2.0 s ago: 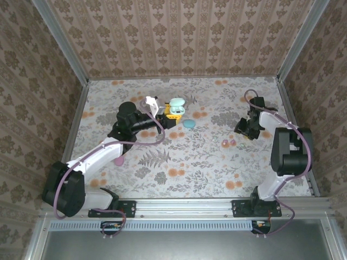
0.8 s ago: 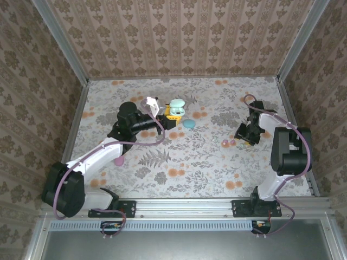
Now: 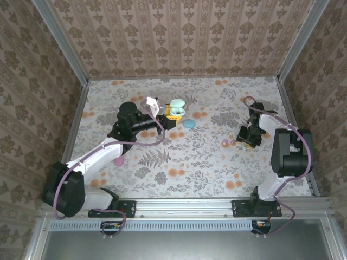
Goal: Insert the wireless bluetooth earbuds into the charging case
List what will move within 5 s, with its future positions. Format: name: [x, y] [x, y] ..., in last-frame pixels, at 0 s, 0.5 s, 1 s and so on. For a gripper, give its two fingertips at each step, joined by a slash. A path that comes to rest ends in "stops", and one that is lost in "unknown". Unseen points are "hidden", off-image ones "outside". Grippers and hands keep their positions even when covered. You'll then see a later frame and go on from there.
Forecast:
mint green earbud: [242, 145] [242, 145] [242, 145] [242, 145] [243, 145] [238, 140] [224, 128] [211, 117] [199, 109] [187, 108] [176, 108]
robot's right gripper: [239, 143]/[246, 146] [241, 142]/[246, 144] [241, 143]/[246, 145] [241, 144]/[245, 145] [241, 144]/[246, 146] [242, 144]/[245, 145] [237, 136]/[239, 137] [209, 110]/[210, 111] [195, 104]/[195, 105] [183, 105]/[184, 106] [176, 105]/[178, 106]

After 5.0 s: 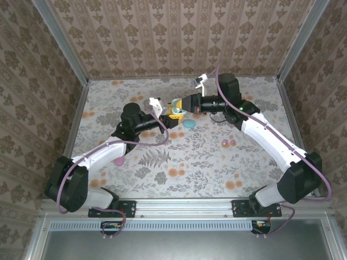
mint green charging case: [178, 107] [178, 107] [178, 107] [179, 107] [179, 107] [179, 107] [179, 107] [179, 107] [178, 106] [175, 106] [171, 106]
robot's left gripper: [179, 109]/[182, 115] [179, 109]/[182, 115] [179, 109]/[182, 115] [179, 109]/[182, 115] [179, 109]/[183, 115] [179, 108]/[182, 114] [179, 109]/[182, 115] [179, 109]/[182, 115] [179, 109]/[182, 114] [177, 108]/[181, 113] [172, 107]/[176, 113]
robot's right gripper: [177, 105]/[178, 106] [175, 107]/[176, 107] [174, 105]/[176, 105] [174, 106]/[175, 107] [174, 107]/[176, 107] [173, 106]/[174, 107] [173, 107]/[175, 108] [174, 107]/[177, 108] [174, 106]/[179, 107] [188, 104]/[194, 104] [215, 125]/[220, 127]

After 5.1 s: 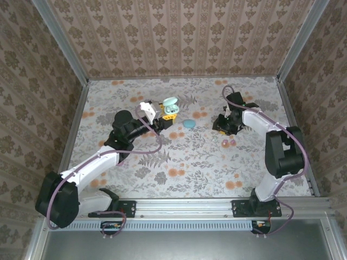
mint green earbud: [214, 139] [214, 139] [214, 139] [213, 139] [211, 137] [210, 137] [210, 137] [209, 138] [207, 139] [205, 139] [206, 144]
robot's right gripper: [214, 130]/[219, 132] [213, 136]/[219, 138] [212, 138]/[218, 140] [209, 136]/[214, 138] [206, 134]/[211, 136] [207, 128]/[212, 130] [205, 134]/[211, 135] [204, 138]/[209, 139] [201, 140]/[206, 141] [200, 136]/[206, 137] [202, 143]/[207, 144]

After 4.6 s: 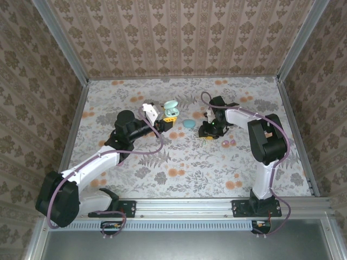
mint green earbud: [205, 139] [206, 145] [208, 150] [208, 153] [206, 155] stops
robot's right gripper: [200, 137]/[206, 138] [202, 145]/[207, 146] [202, 149]/[207, 150] [204, 150]/[209, 151] [201, 155]/[207, 153] [202, 155]/[207, 153] [201, 154]/[206, 152] [202, 155]/[207, 153] stops

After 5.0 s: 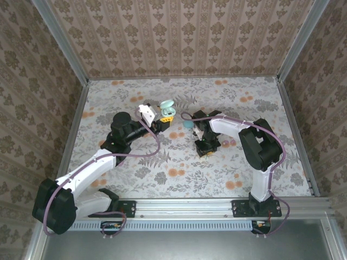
mint green charging case: [168, 108] [168, 108] [168, 108] [168, 108] [171, 110] [177, 110] [180, 110] stops
mint green earbud: [165, 113] [165, 113] [165, 113] [165, 113] [168, 114] [173, 113] [177, 113] stops
mint green earbud: [205, 157] [205, 156] [206, 155] [206, 155] [198, 127] [190, 113] [185, 112] stops
robot's left gripper: [168, 110]/[172, 116] [168, 110]/[172, 116] [168, 110]/[172, 116] [168, 110]/[172, 116] [170, 112]/[174, 118] [177, 112]/[180, 118] [181, 113]/[183, 119] stops
robot's right gripper: [203, 156]/[207, 155] [204, 156]/[209, 155] [204, 157]/[208, 155] [204, 153]/[207, 152] [198, 122]/[200, 123] [190, 110]/[191, 110] [186, 109]/[187, 110] [183, 110]/[185, 110] stops

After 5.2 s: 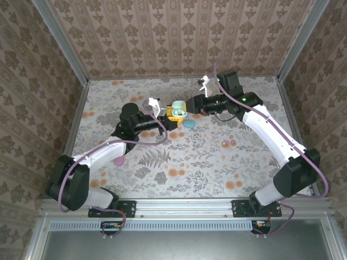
mint green charging case: [179, 109] [180, 109] [181, 111] [180, 111] [179, 109] [179, 109] [180, 111] [184, 120] [188, 129] [190, 134] [190, 134]
robot's left gripper: [180, 112]/[183, 118] [181, 113]/[183, 119] [182, 112]/[184, 119] [181, 110]/[184, 116] [181, 107]/[184, 114] [182, 108]/[184, 114] [181, 107]/[185, 117] [170, 114]/[177, 125] [161, 110]/[171, 120] [158, 113]/[168, 121] [131, 123]/[143, 123]
robot's right gripper: [183, 109]/[187, 110] [188, 98]/[194, 99] [181, 99]/[187, 102] [180, 108]/[185, 113] [179, 106]/[181, 111] [179, 106]/[180, 111] [180, 109]/[181, 112] [187, 114]/[189, 117] [189, 132]/[191, 135] [189, 131]/[193, 134] [196, 130]/[203, 134]

